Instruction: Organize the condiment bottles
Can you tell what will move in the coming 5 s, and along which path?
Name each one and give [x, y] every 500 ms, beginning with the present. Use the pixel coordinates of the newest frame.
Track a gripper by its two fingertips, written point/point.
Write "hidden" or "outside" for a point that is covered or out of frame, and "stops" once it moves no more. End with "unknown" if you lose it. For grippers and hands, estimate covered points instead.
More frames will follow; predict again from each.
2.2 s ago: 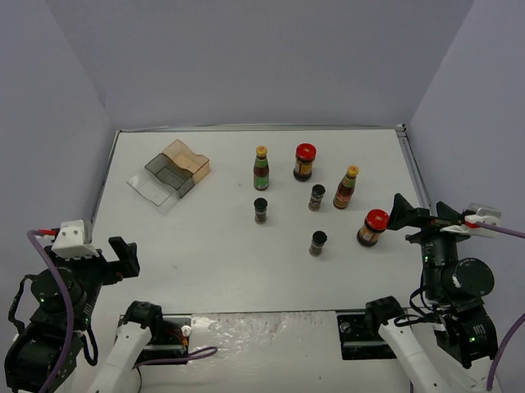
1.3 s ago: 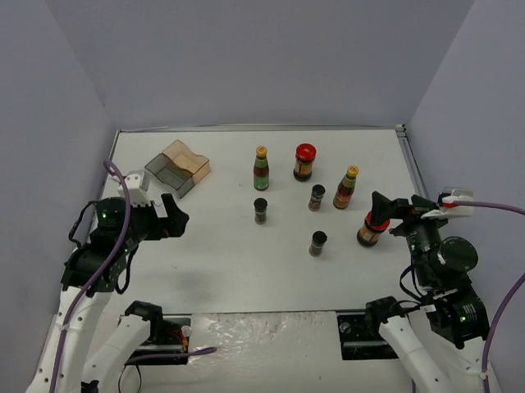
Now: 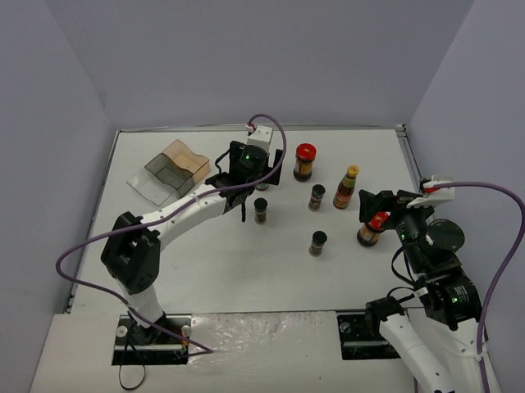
green-label sauce bottle: [261, 169] [261, 169] [261, 169] [252, 163] [218, 148] [178, 132] [178, 137] [175, 135] [176, 140] stops
robot's left gripper: [249, 163]/[276, 168] [251, 159]/[275, 163] [256, 159]/[274, 163] [256, 163]/[265, 166] [207, 132]/[218, 132] [175, 127]/[185, 126] [176, 134]/[185, 133] [171, 129]/[180, 128] [172, 134]/[183, 133] [155, 133]/[182, 128] [142, 180]/[173, 177]
robot's right gripper: [362, 191]/[395, 190] [360, 192]/[394, 190] [360, 192]/[393, 190] [359, 192]/[393, 190] [357, 190]/[390, 189] [353, 189]/[386, 187] [348, 191]/[380, 187] [347, 193]/[380, 189] [348, 195]/[380, 191] [342, 189]/[373, 191] [334, 177]/[362, 184]

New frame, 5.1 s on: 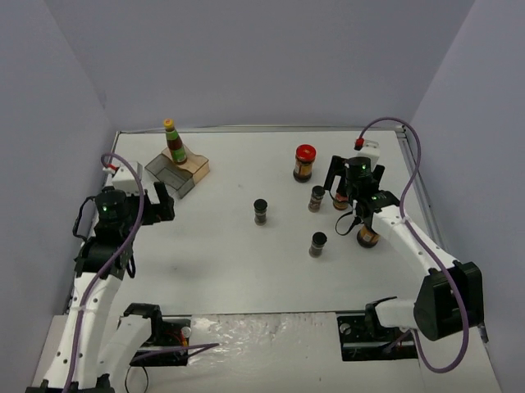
red-label sauce bottle: [345, 188] [346, 189] [346, 191] [293, 183] [234, 180] [220, 201] [218, 203] [218, 203] [218, 203] [217, 202] [213, 193]
robot's left gripper: [143, 201]/[174, 199] [143, 225]/[174, 224] [144, 226]/[175, 225] [141, 220]/[172, 219] [140, 221]/[171, 219] [143, 223]/[174, 220] [154, 222]/[183, 220] [175, 211]/[203, 212] [196, 195]/[224, 198] [205, 189]/[226, 191] [214, 188]/[222, 189]
robot's right gripper: [332, 177]/[359, 183] [336, 179]/[357, 183] [342, 185]/[353, 186] [318, 151]/[329, 149] [229, 182]/[236, 175] [213, 196]/[218, 189] [213, 202]/[219, 193] [229, 207]/[246, 183] [282, 208]/[307, 184] [290, 212]/[316, 190] [292, 213]/[318, 191]

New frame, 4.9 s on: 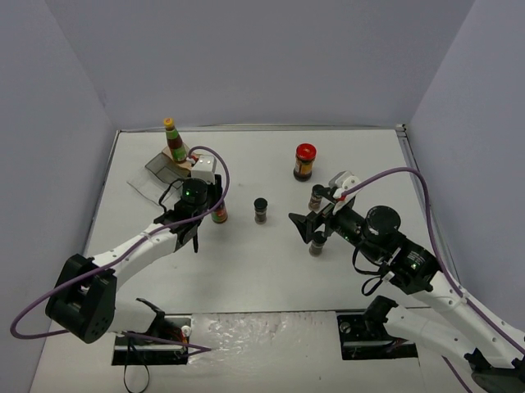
red-label sauce bottle: [217, 201] [204, 169] [191, 144] [191, 149] stops
red-lidded dark jar: [304, 162] [304, 162] [304, 162] [304, 162] [304, 162] [304, 162] [304, 162] [304, 162] [297, 163] [270, 175] [212, 207]
robot's left gripper: [214, 188]/[222, 189] [205, 169]/[214, 170] [183, 124]/[191, 123] [189, 137]/[196, 136] [184, 133]/[200, 130] [168, 132]/[197, 128] [154, 196]/[185, 196] [154, 221]/[184, 222] [149, 221]/[180, 220] [146, 220]/[177, 219] [143, 220]/[175, 218]
robot's right gripper: [291, 214]/[316, 192] [293, 213]/[319, 191] [291, 213]/[317, 191] [290, 213]/[317, 192] [291, 208]/[319, 191] [304, 180]/[335, 173] [302, 157]/[328, 153] [291, 161]/[315, 154] [293, 157]/[308, 153] [256, 174]/[268, 166] [206, 209]/[215, 195]

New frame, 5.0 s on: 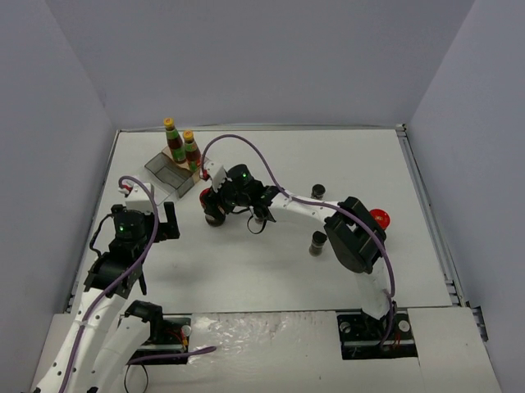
red-lidded dark jar: [212, 207] [211, 209] [211, 209] [211, 209] [211, 209] [200, 192] [172, 159] [161, 158] [161, 161] [162, 164] [162, 166]
robot's left gripper: [143, 220]/[175, 218] [151, 219]/[182, 218] [179, 196]/[207, 199] [194, 198]/[222, 202] [200, 202]/[223, 205] [199, 201]/[217, 203] [150, 147]/[170, 144] [153, 154]/[171, 151] [155, 153]/[172, 150] [156, 154]/[172, 152] [141, 144]/[169, 139]
robot's right gripper: [206, 209]/[215, 195] [205, 216]/[219, 194] [253, 201]/[277, 178] [285, 207]/[312, 188] [291, 207]/[318, 189] [292, 207]/[319, 189] [291, 207]/[318, 189] [289, 209]/[315, 190] [289, 210]/[315, 192] [297, 208]/[325, 193] [334, 197]/[367, 199]

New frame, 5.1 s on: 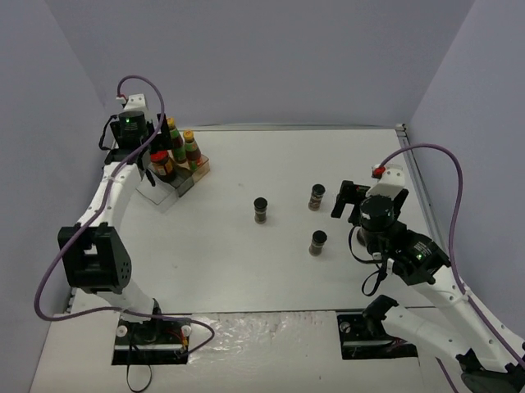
red-lidded dark jar: [372, 228] [372, 228] [372, 228] [372, 228] [363, 221] [312, 198] [250, 185] [222, 205] [218, 204] stops
robot's left gripper: [139, 145]/[167, 140] [148, 200]/[178, 198] [156, 220]/[185, 220] [153, 220]/[182, 220] [151, 221]/[181, 221] [147, 222]/[178, 221] [139, 223]/[170, 220] [136, 225]/[167, 221] [141, 224]/[172, 221] [162, 211]/[191, 211] [195, 192]/[224, 195]
robot's right gripper: [339, 197]/[373, 201] [362, 203]/[392, 216] [363, 214]/[391, 228] [361, 219]/[385, 231] [363, 219]/[380, 227] [313, 184]/[333, 183] [228, 187]/[244, 175] [214, 208]/[225, 195] [208, 209]/[220, 192] [235, 198]/[256, 174] [292, 201]/[319, 184]

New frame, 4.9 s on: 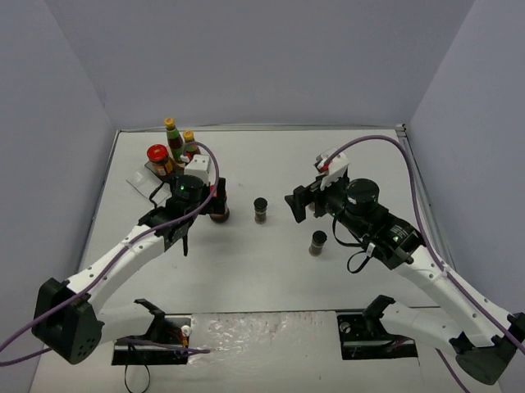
red-lidded dark jar: [217, 204] [217, 204] [217, 204] [214, 203] [195, 189] [170, 158] [172, 159] [174, 167] [175, 171] stops
robot's left gripper: [193, 195]/[222, 197] [205, 192]/[232, 195] [207, 194]/[232, 197] [211, 196]/[228, 198] [167, 165]/[187, 163] [162, 157]/[181, 154] [162, 155]/[180, 151] [165, 165]/[182, 161] [164, 167]/[188, 162] [178, 159]/[208, 158] [249, 202]/[273, 215]
robot's right gripper: [286, 197]/[314, 180] [298, 204]/[326, 188] [299, 207]/[327, 191] [299, 207]/[327, 191] [299, 207]/[327, 191] [299, 207]/[327, 191] [299, 208]/[327, 192] [299, 208]/[326, 192] [298, 210]/[325, 194] [303, 210]/[331, 194] [309, 216]/[336, 199]

